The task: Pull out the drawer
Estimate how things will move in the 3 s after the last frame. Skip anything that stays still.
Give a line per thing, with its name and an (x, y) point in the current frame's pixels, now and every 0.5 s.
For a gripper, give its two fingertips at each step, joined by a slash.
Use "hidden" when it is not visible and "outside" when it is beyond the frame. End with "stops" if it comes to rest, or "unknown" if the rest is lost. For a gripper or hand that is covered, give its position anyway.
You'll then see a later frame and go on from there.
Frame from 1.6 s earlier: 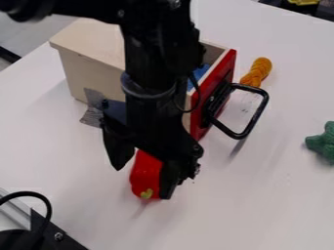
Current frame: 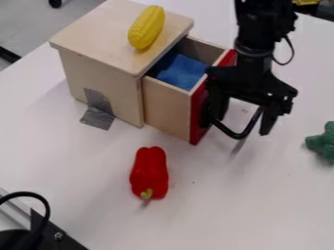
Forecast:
wooden drawer with red front and black handle: (185, 86) (185, 86) (191, 88) (207, 94) (229, 98) stops
black robot gripper: (217, 121)/(264, 134) (236, 125)/(267, 135) (254, 131)/(273, 138) (272, 139)/(283, 143) (293, 147)/(304, 151) (284, 123)/(316, 136) (279, 109)/(324, 127)

